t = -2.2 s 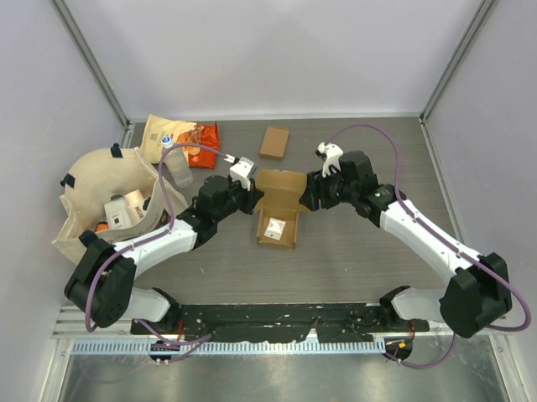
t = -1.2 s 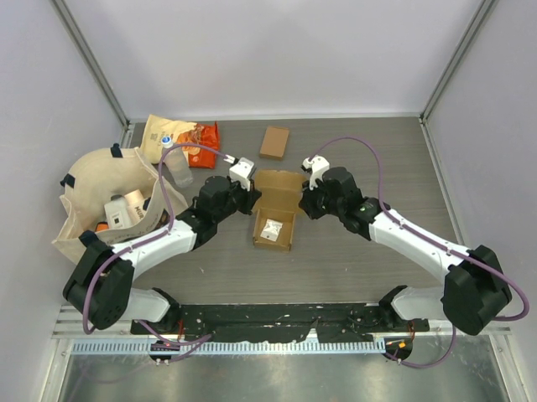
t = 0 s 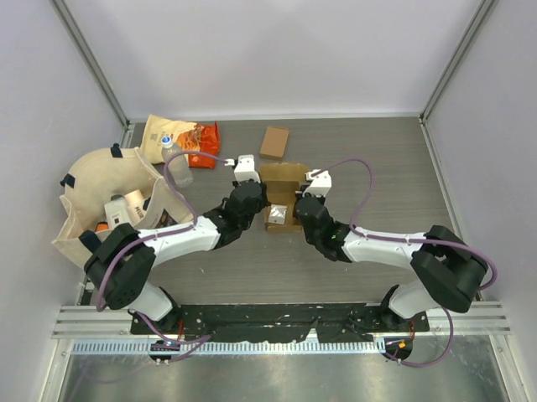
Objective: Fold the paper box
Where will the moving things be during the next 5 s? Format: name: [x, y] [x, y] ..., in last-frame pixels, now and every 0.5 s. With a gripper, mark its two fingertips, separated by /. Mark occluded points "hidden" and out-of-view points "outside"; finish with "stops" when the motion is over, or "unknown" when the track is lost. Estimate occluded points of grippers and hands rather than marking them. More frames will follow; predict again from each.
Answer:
brown cardboard box with lid flap: [283, 196] [290, 198] [295, 207] [296, 213] [290, 219] [282, 225] [280, 231] [280, 236] [280, 238] [281, 238] [287, 239]
robot's left gripper: [263, 184]/[264, 184] [271, 190]/[272, 190] [275, 202]/[275, 202] [273, 208]/[274, 209] [272, 209]/[273, 209] [245, 206]/[266, 211] [279, 210]/[285, 210] [276, 222]/[286, 222] [250, 210]/[271, 206] [252, 224]/[272, 219] [263, 230]/[280, 224]
robot's right gripper: [301, 193]/[301, 193] [305, 196]/[305, 196] [309, 206]/[312, 206] [312, 197]/[333, 195] [295, 210]/[302, 207] [280, 230]/[289, 223] [284, 235]/[295, 234] [292, 240]/[294, 240] [305, 223]/[316, 227] [310, 228]/[312, 229] [314, 226]/[316, 227]

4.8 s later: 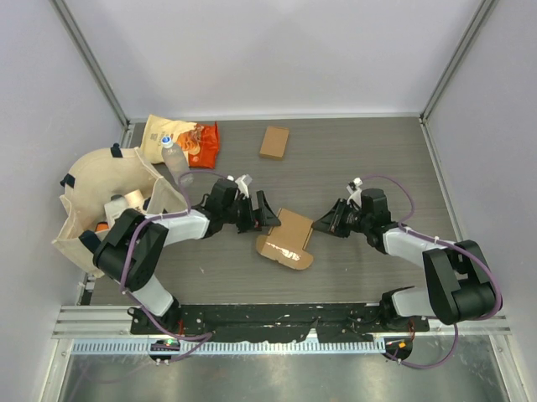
brown cardboard box with lid flap: [285, 240] [290, 239] [292, 238] [294, 236] [293, 231] [288, 228] [278, 231] [268, 233] [260, 232] [260, 225] [259, 224]
robot's left gripper: [262, 228]/[280, 223] [274, 233]/[288, 224] [273, 233]/[288, 224] [271, 234]/[287, 225] [285, 233]/[295, 224] [274, 230]/[283, 218] [262, 241]/[266, 221] [255, 252]/[256, 231] [256, 242]/[254, 223] [255, 235]/[253, 216] [254, 233]/[252, 213]
robot's right gripper: [314, 226]/[315, 227] [315, 224]/[317, 225] [319, 222]/[320, 223] [323, 224]/[324, 224] [323, 224]/[326, 226] [291, 223]/[311, 215] [272, 251]/[285, 229] [285, 223]/[306, 209] [282, 234]/[301, 220] [283, 231]/[299, 214] [280, 222]/[287, 214]

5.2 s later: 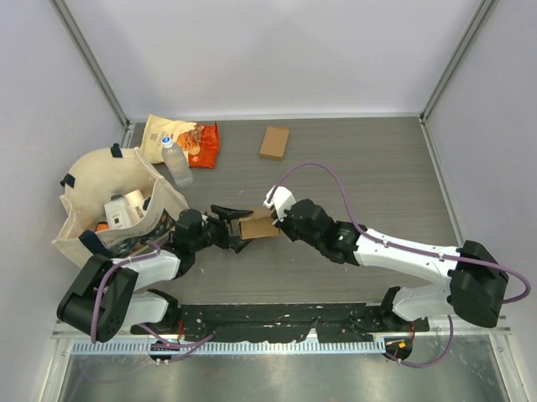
brown cardboard box with lid flap: [258, 224] [258, 220] [258, 215] [265, 211] [268, 215] [268, 218] stops
robot's left gripper: [254, 234]/[251, 211] [253, 237]/[250, 209] [255, 228]/[251, 200] [245, 219]/[238, 191] [231, 210]/[240, 186] [232, 199]/[252, 193] [239, 202]/[260, 203] [234, 199]/[257, 202] [232, 204]/[254, 208] [235, 202]/[255, 207] [246, 201]/[254, 202]
robot's right gripper: [279, 220]/[281, 217] [278, 221]/[279, 221] [282, 216]/[283, 215] [288, 215]/[288, 214] [292, 215]/[293, 214] [291, 217]/[297, 214] [291, 220]/[295, 218] [287, 218]/[297, 213] [288, 210]/[293, 207] stops

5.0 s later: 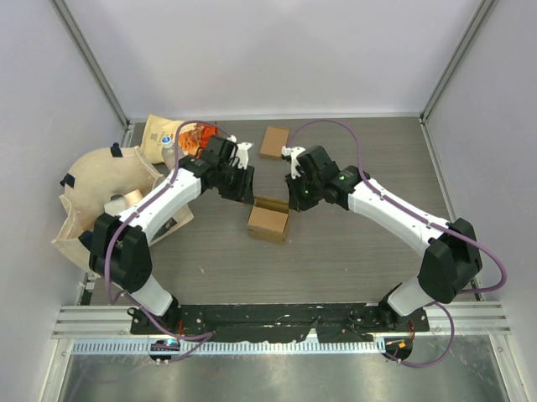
brown cardboard box with lid flap: [269, 220] [269, 219] [270, 219] [271, 220] [272, 221] [281, 222] [285, 221] [283, 219] [281, 219] stops
robot's left gripper: [245, 200]/[254, 202] [249, 203]/[251, 203] [250, 203]/[251, 203] [253, 209]/[253, 209] [254, 217]/[254, 217] [263, 214]/[263, 214] [267, 217]/[268, 216] [263, 224]/[263, 224] stops
robot's right gripper: [290, 207]/[291, 206] [282, 211]/[302, 196] [266, 252]/[271, 247] [272, 251]/[272, 251] [269, 233]/[270, 233] [268, 233]/[268, 233] [267, 231]/[268, 231] [305, 209]/[313, 207] [307, 218]/[321, 211] [310, 212]/[325, 205] [300, 211]/[313, 202]

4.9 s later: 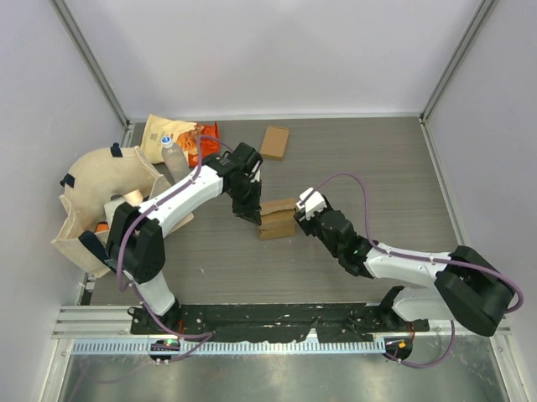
brown cardboard box with lid flap: [278, 219] [277, 217] [276, 215] [276, 215] [275, 215] [274, 217] [272, 218] [274, 218] [278, 224] [275, 228] [274, 230]
robot's left gripper: [260, 223]/[260, 223] [257, 225]/[257, 225] [250, 226]/[260, 225] [241, 209]/[258, 204] [260, 189]/[275, 184] [267, 197]/[277, 194] [267, 199]/[278, 197] [251, 193]/[263, 192] [276, 208]/[280, 208] [278, 213]/[281, 213] [286, 231]/[287, 231]
robot's right gripper: [301, 213]/[315, 203] [302, 203]/[302, 202] [302, 201]/[303, 200] [312, 207]/[323, 199] [297, 203]/[306, 193] [291, 197]/[294, 193] [290, 197]/[290, 197] [300, 208]/[300, 208] [294, 210]/[295, 210] [294, 214]/[294, 214] [293, 216]/[294, 216]

